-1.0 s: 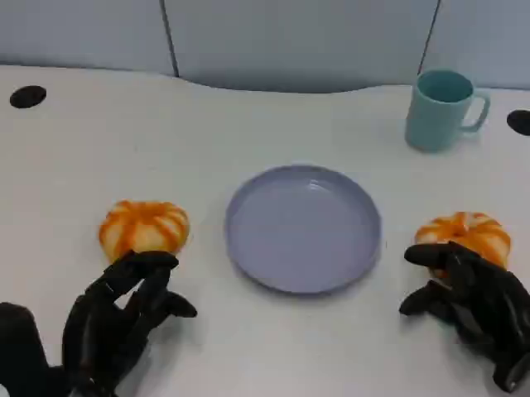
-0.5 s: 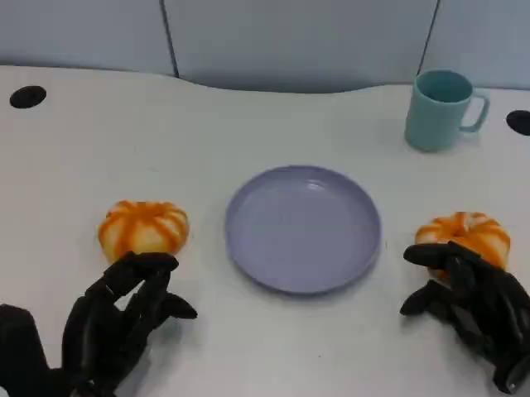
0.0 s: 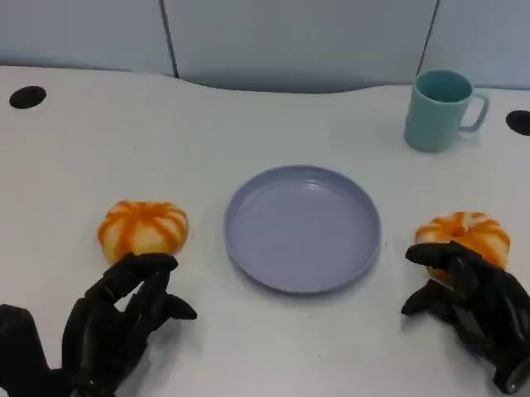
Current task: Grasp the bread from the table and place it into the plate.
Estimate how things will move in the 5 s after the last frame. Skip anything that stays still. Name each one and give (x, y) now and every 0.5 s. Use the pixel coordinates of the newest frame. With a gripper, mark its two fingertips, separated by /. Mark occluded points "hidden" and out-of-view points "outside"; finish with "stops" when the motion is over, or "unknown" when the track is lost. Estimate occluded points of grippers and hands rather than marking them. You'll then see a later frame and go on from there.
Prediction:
orange striped bread: (143, 232) (143, 232) (143, 232) (143, 232) (143, 232) (145, 231) (149, 230) (154, 229) (167, 204) (222, 169) (295, 183)
left gripper: (195, 316)/(176, 263) (189, 286)/(187, 221) (182, 261)/(193, 189) (171, 259)/(184, 197) (160, 257)/(175, 204) (155, 256)/(171, 209) (159, 256)/(175, 210) (162, 255)/(178, 211) (176, 233)/(189, 189) (227, 204)/(240, 157) (290, 219)/(313, 174)
right gripper: (402, 312)/(407, 254) (399, 310)/(404, 252) (396, 308)/(401, 251) (395, 311)/(401, 254) (394, 314)/(400, 257) (394, 317)/(400, 260) stops

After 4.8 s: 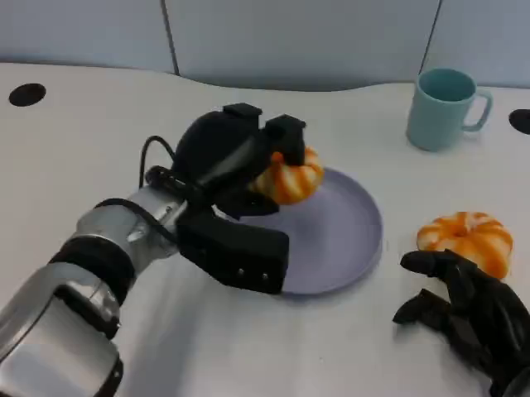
orange striped bread: (280, 171) (318, 201) (307, 216) (297, 231) stops
left gripper: (277, 208)/(297, 162) (311, 237)/(336, 193) (298, 236)/(335, 187) (278, 226)/(330, 172) (270, 219)/(298, 149) (262, 208)/(252, 141) (236, 215)/(203, 165) (212, 254)/(182, 200) (205, 277)/(177, 225) (198, 300)/(172, 249) (194, 313)/(169, 264)

